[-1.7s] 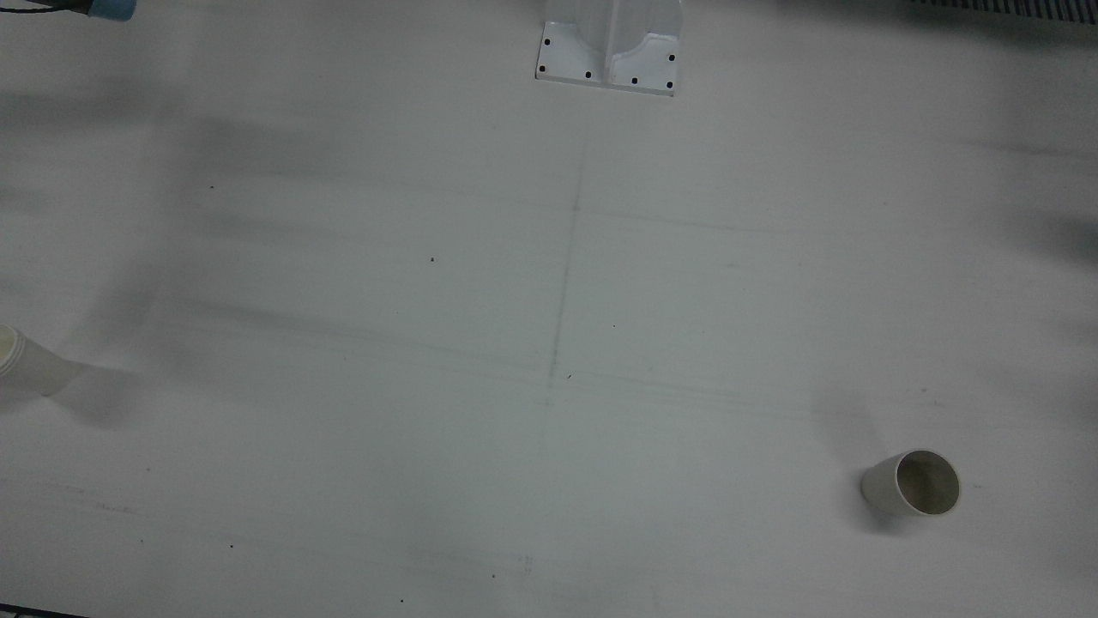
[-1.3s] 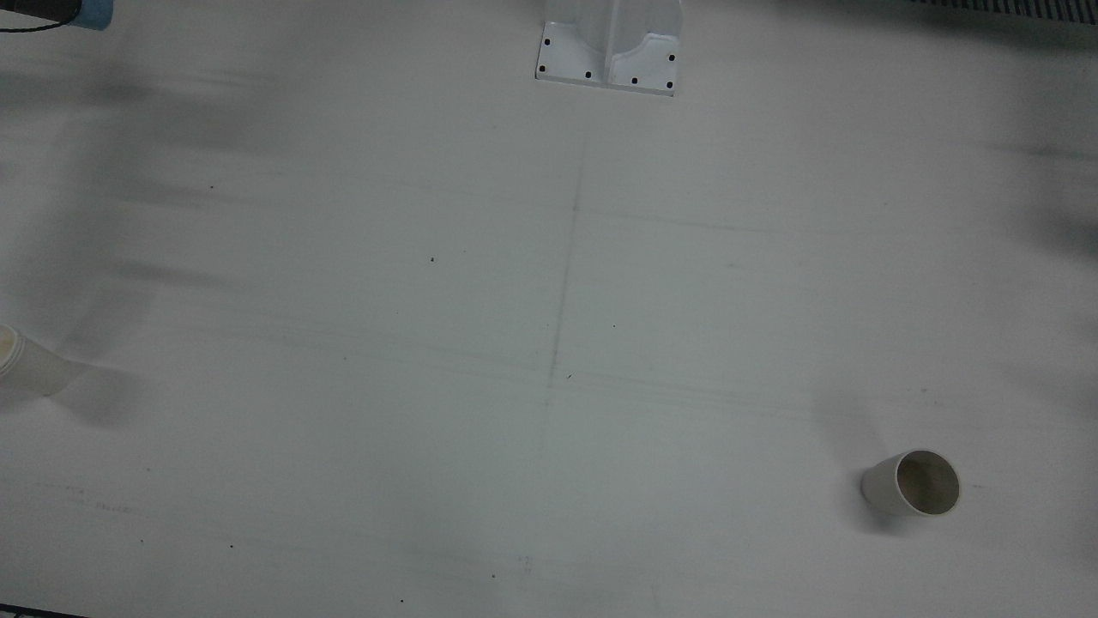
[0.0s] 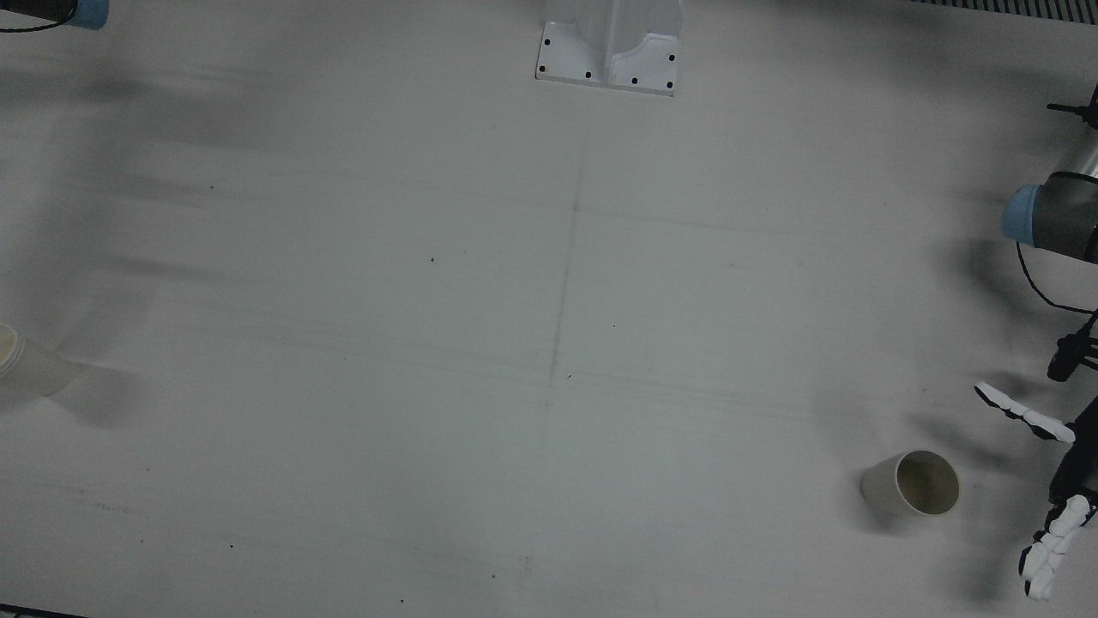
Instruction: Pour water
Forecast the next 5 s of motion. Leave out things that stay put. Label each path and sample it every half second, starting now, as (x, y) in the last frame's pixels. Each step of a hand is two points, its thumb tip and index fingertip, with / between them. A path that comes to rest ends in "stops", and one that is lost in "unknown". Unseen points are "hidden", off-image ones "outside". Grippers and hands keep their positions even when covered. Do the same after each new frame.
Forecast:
beige cup: (909, 486) (909, 486) (906, 484) (902, 481) (902, 478) (904, 475) (887, 449) (861, 411) (839, 384) (823, 376) (817, 374)
right robot hand: (978, 386)/(1024, 573) (919, 392)/(950, 569) (893, 397)/(906, 543) (875, 401)/(867, 514) (866, 414)/(860, 501) (860, 430)/(862, 495) (840, 413)/(842, 467) (814, 378)/(810, 429) (790, 353)/(783, 401) (772, 345)/(764, 394) (766, 343)/(757, 391)

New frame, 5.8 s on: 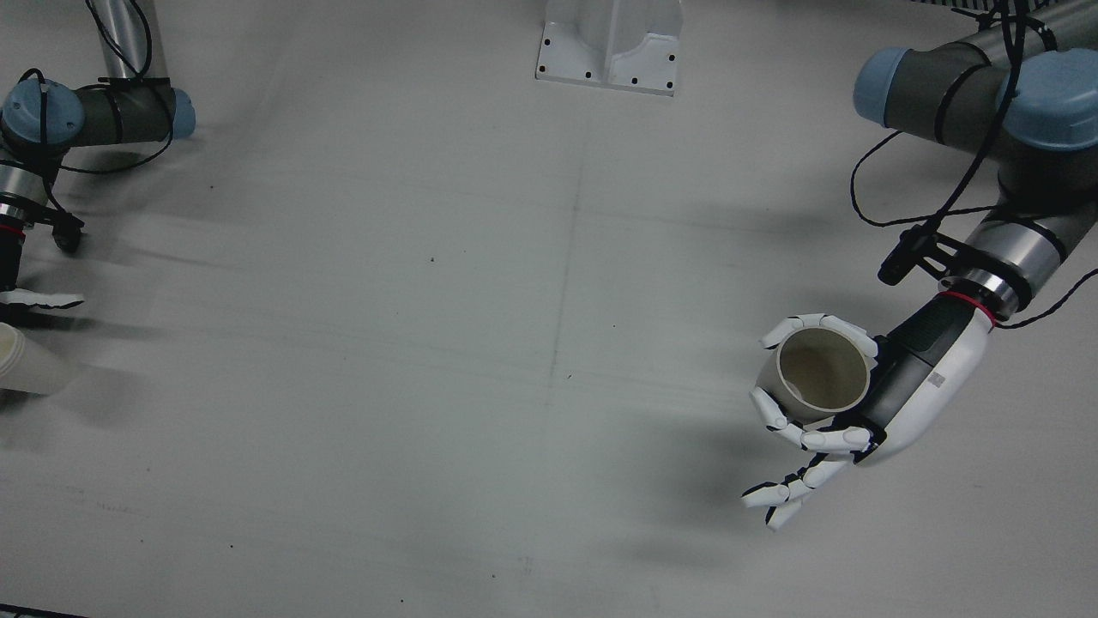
beige cup: (815, 374) (815, 372) (815, 370) (815, 367) (643, 308) (467, 247) (432, 247) (414, 255) (401, 265) (422, 290) (436, 301)
white plastic bottle: (27, 364) (18, 352) (9, 340) (0, 328) hidden hidden hidden hidden (289, 249) (302, 263) (280, 240)
left robot hand: (82, 300)/(0, 395) outside outside outside outside (24, 230)/(0, 288) (108, 228)/(97, 285) (203, 227)/(207, 281) (290, 227)/(307, 280) (303, 241)/(319, 292) (278, 216)/(297, 270)
right robot hand: (763, 343)/(755, 391) (764, 341)/(755, 389) (765, 339)/(755, 386) (765, 336)/(755, 383) (620, 274)/(593, 324) (471, 211)/(428, 264) (440, 212)/(395, 266) (423, 221)/(379, 276) (411, 231)/(366, 287) (431, 256)/(388, 308) (441, 264)/(400, 321)

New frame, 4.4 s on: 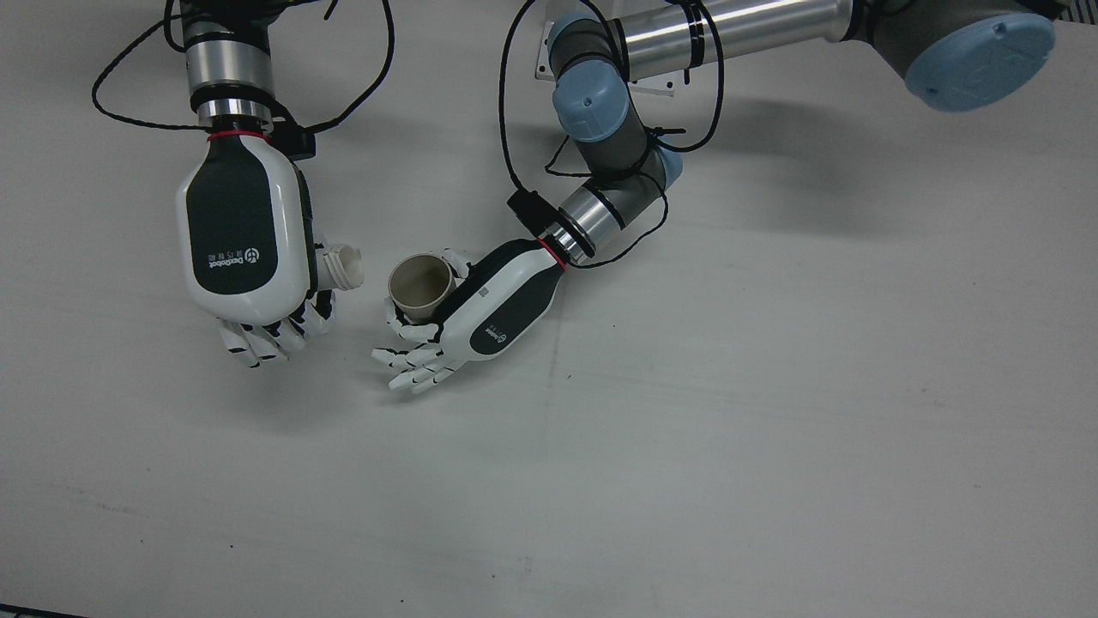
beige cup: (422, 288) (427, 299) (478, 310) (528, 320) (621, 357) (803, 447) (872, 457) (941, 466) (1004, 473) stops
white plastic bottle: (307, 268) (280, 240) hidden hidden hidden hidden hidden hidden hidden hidden hidden
left robot hand: (309, 247)/(324, 297) (278, 216)/(297, 270) outside outside outside outside outside outside outside outside outside
right robot hand: (431, 254)/(388, 306) (434, 263)/(393, 320) (477, 270)/(438, 327) (520, 277)/(483, 335) (600, 315)/(571, 369) (761, 417)/(755, 461) (830, 413)/(827, 472) (898, 409)/(899, 482) (960, 404)/(966, 497) (972, 392)/(984, 553) (1038, 410)/(1050, 562)

